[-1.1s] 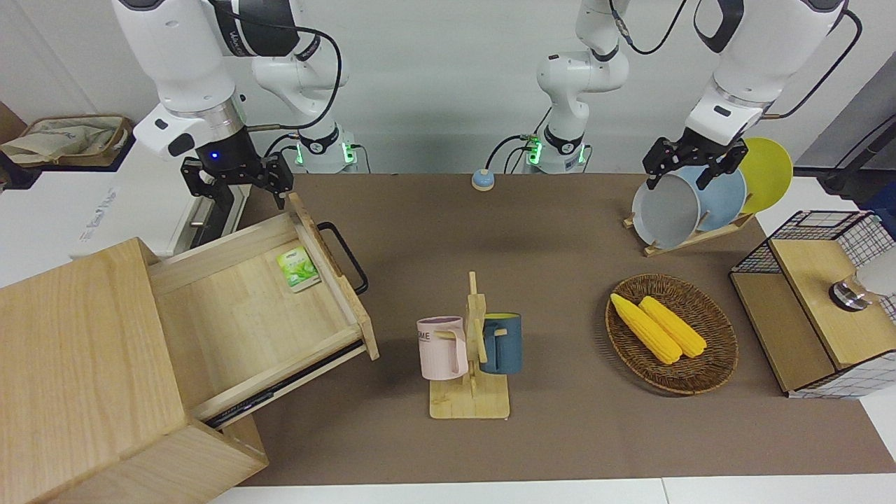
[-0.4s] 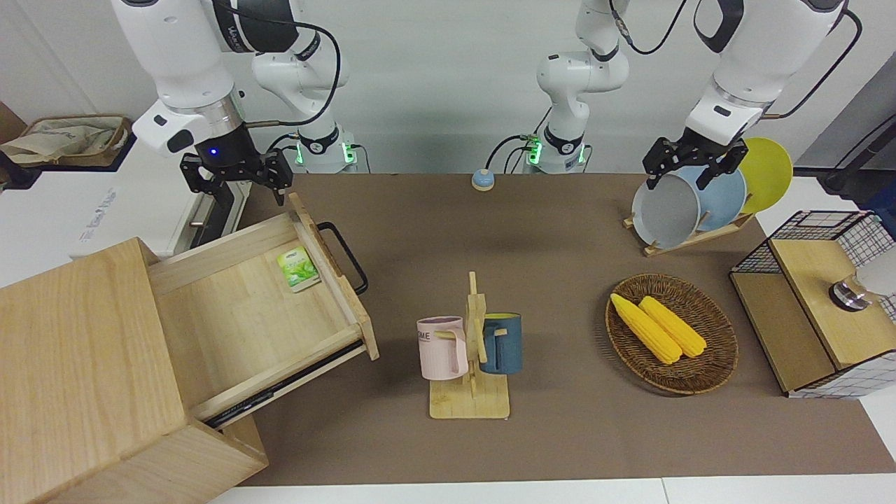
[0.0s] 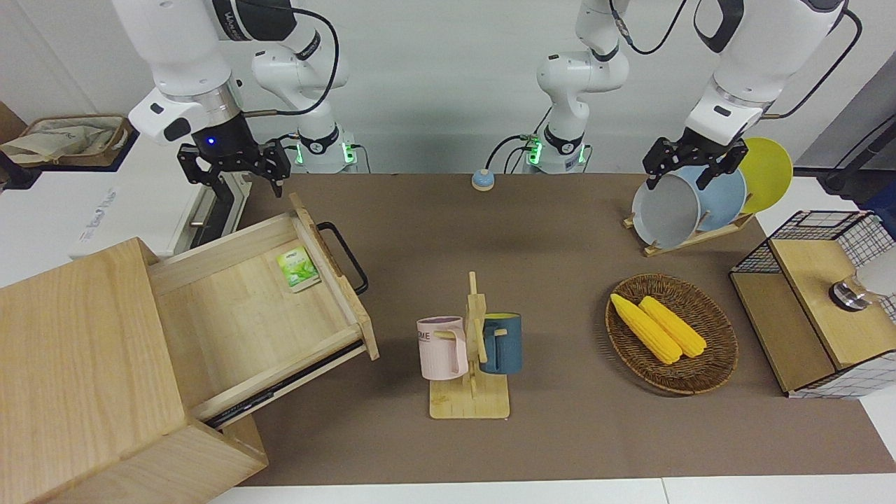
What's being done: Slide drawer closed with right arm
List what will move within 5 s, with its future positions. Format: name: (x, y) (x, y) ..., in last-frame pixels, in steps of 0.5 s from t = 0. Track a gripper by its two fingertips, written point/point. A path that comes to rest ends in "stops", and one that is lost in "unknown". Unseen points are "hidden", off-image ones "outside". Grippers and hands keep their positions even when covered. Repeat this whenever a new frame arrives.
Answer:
wooden drawer with black handle: (256, 311) (256, 311) (256, 311) (256, 311) (256, 311) (256, 311) (256, 311) (256, 311) (256, 311) (252, 313) (232, 322)
small green packet: (298, 269) (298, 269) (298, 269) (298, 269) (298, 269) (298, 269) (298, 269) (298, 269) (298, 269) (294, 271) (274, 280)
robot's right gripper: (225, 197)/(277, 194) (240, 194)/(262, 193) (251, 193)/(251, 193) (265, 179)/(265, 179) (363, 160)/(363, 160) (397, 200)/(397, 200) (401, 236)/(402, 236) (385, 253)/(386, 254) (375, 271)/(376, 272) (365, 277)/(365, 277) (346, 286)/(346, 287)

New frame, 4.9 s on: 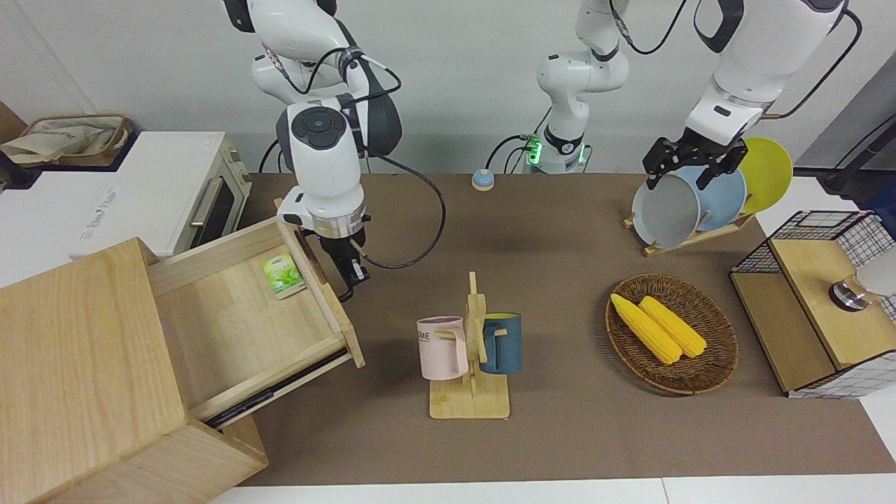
wooden drawer with black handle: (242, 318) (204, 334) (165, 351) (132, 365) (119, 371) (106, 377) stops
small green packet: (284, 276) (246, 292) (207, 309) (176, 322) hidden hidden hidden hidden hidden hidden hidden
robot's right gripper: (351, 283)/(352, 283) (324, 295)/(324, 296) (280, 309)/(281, 309) (252, 324)/(252, 324) (237, 330)/(237, 330) (229, 330)/(230, 330) (231, 330)/(231, 330) (238, 331)/(238, 331) (296, 288)/(296, 289) (302, 231)/(302, 231) (276, 215)/(277, 215)

